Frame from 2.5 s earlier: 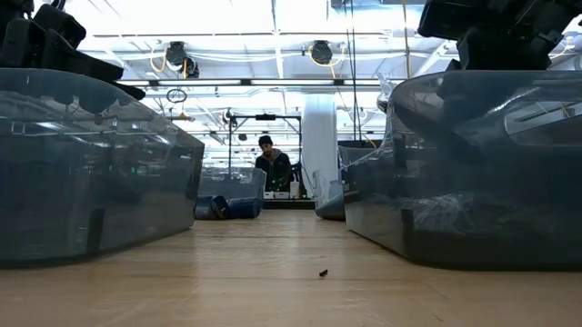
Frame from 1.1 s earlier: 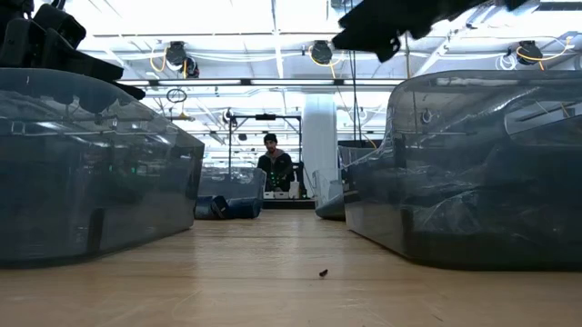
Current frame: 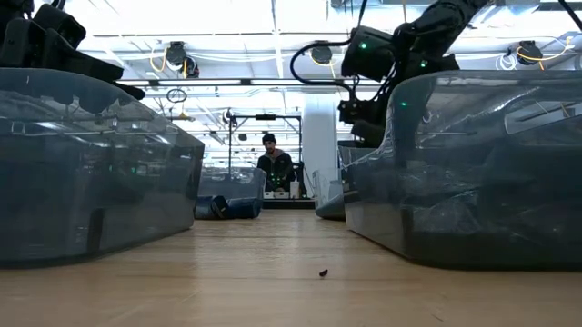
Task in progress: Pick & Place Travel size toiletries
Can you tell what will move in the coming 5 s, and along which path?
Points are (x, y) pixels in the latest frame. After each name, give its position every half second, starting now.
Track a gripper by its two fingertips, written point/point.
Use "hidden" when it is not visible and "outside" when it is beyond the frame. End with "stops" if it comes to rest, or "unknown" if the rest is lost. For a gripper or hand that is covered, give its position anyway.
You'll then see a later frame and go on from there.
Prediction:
robot's right gripper: (349, 194)/(359, 192) (353, 202)/(361, 201) (385, 215)/(386, 210) (398, 219)/(399, 213) (416, 241)/(419, 234) (414, 241)/(416, 235) (406, 239)/(409, 234) (405, 239)/(408, 234) (405, 239)/(408, 234) (400, 230)/(403, 225) (396, 203)/(397, 201)

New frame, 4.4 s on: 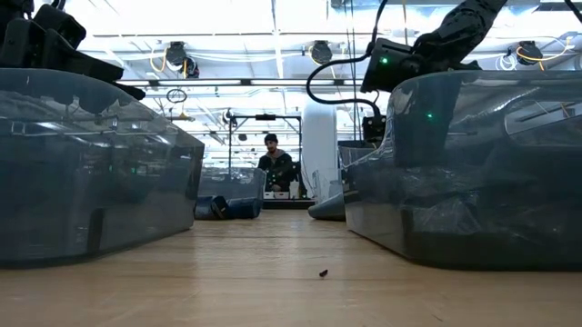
small gray toiletry tube: hidden hidden hidden hidden (361, 158) (333, 119) (322, 103) (327, 107) (333, 112) (349, 149) (360, 178)
robot's right gripper: (403, 236)/(406, 231) (396, 205)/(397, 203) (393, 196)/(394, 194) (374, 185)/(375, 184) (340, 157)/(341, 157) (314, 122)/(317, 123) (303, 95)/(308, 99) (304, 97)/(311, 100) (318, 111)/(329, 113) (350, 148)/(363, 148) (363, 158)/(376, 159)

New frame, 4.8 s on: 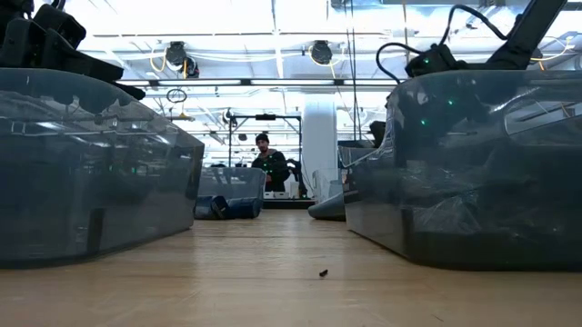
small gray toiletry tube: (360, 177) (360, 178) (360, 183) (360, 194) (360, 196) (360, 196) (360, 196) (360, 196) hidden hidden hidden
translucent bin with plastic bags: (482, 173) (482, 173) (482, 173) (482, 173) (482, 173) (482, 173) (482, 173) (482, 173) (482, 173) (486, 173) (501, 168)
robot's right gripper: (363, 157)/(375, 158) (362, 158)/(376, 159) (360, 159)/(373, 160) (347, 149)/(358, 153) (335, 102)/(329, 118) (348, 89)/(333, 109) (320, 91)/(313, 113) (330, 143)/(335, 146) (332, 198)/(336, 197) (340, 202)/(341, 199) (342, 218)/(342, 214)

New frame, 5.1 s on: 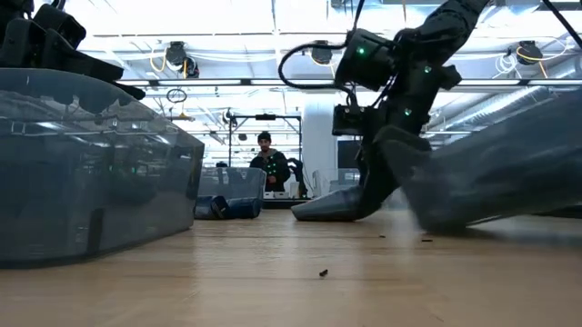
large gray toiletry tube: (334, 205) (330, 203) (326, 199) (323, 140) (403, 79) hidden hidden hidden hidden (555, 79) (511, 120)
translucent bin with plastic bags: (505, 167) (517, 173) (518, 183) (518, 192) (518, 192) (518, 192) (517, 192) (511, 193) (503, 192) stops
robot's right gripper: (344, 219)/(343, 214) (341, 217)/(340, 214) (339, 212)/(337, 210) (326, 164)/(324, 166) (426, 85)/(410, 100) (538, 108)/(528, 118) outside outside outside outside/(574, 80) (549, 116)/(542, 137)

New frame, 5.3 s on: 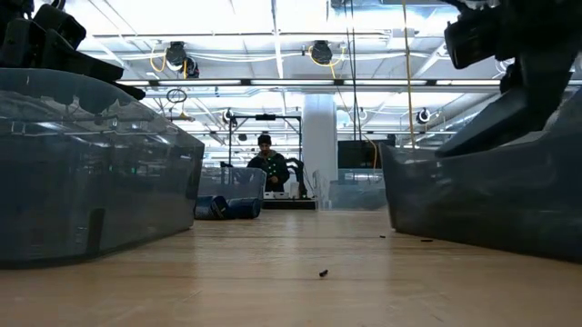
large gray toiletry tube: (488, 126) (479, 128) (400, 70) (355, 94) (343, 130) (349, 161) (354, 179) (359, 187) (365, 196) stops
robot's right gripper: (510, 125)/(510, 141) (505, 122)/(506, 138) (410, 57)/(406, 80) (348, 102)/(350, 109) (335, 134)/(341, 138) (344, 173)/(350, 176) (350, 178)/(358, 182) (348, 174)/(356, 178) (347, 122)/(355, 131) (405, 61)/(406, 80) (447, 38)/(436, 56)

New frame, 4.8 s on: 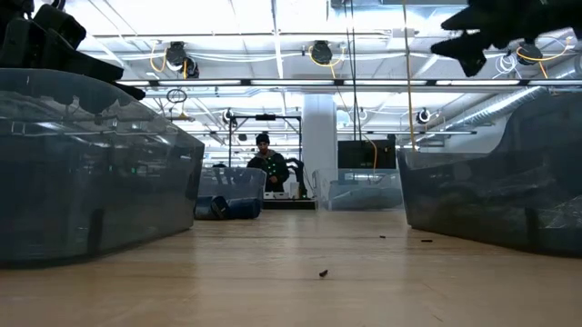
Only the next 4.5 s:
translucent gray bin: (86, 169) (86, 169) (86, 169) (86, 169) (86, 169) (86, 169) (85, 162) (84, 150) (71, 144) (59, 137)
robot's left gripper: (146, 91)/(124, 71) (146, 92)/(124, 71) (146, 92)/(124, 66) (146, 91)/(125, 51) (146, 97)/(130, 55) (164, 70)/(151, 29) (208, 126)/(217, 119) (198, 188)/(200, 195) (197, 202)/(198, 215) (199, 204)/(201, 213)
robot's right gripper: (432, 34)/(424, 54) (465, 32)/(450, 52) (439, 97)/(435, 109) (436, 108)/(431, 119) stops

